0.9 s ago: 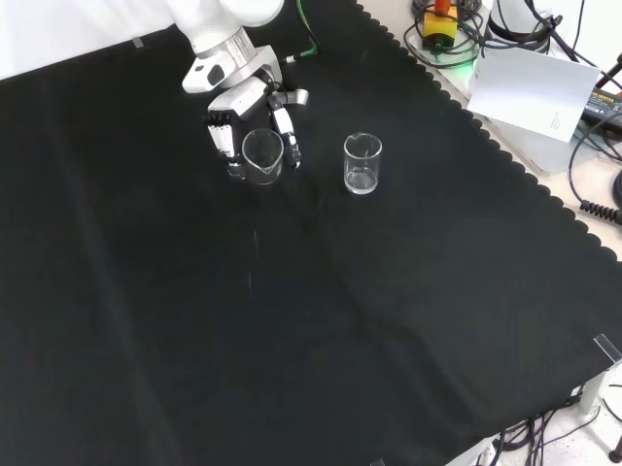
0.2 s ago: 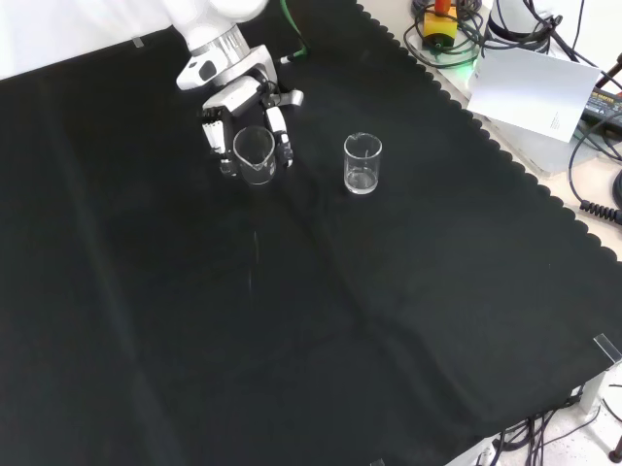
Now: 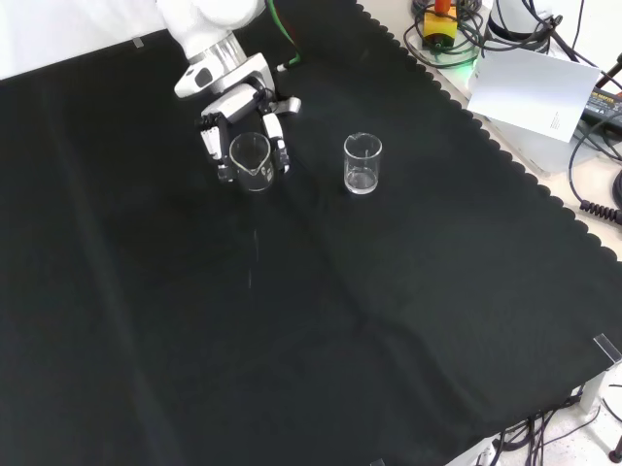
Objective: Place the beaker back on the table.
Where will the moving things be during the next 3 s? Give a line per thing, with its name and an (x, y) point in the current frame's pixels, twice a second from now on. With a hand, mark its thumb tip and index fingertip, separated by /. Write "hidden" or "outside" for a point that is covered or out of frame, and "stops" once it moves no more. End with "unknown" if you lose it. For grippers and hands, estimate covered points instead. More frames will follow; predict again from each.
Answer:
clear glass beaker: (253, 162) (245, 177) (245, 180) (247, 189) (247, 191) (239, 193) (237, 189)
white robot hand: (285, 169)/(226, 179) (277, 182)/(220, 193) (276, 185)/(220, 196) (278, 195)/(223, 206) (278, 197)/(222, 207) (268, 195)/(205, 204) (268, 184)/(200, 194)

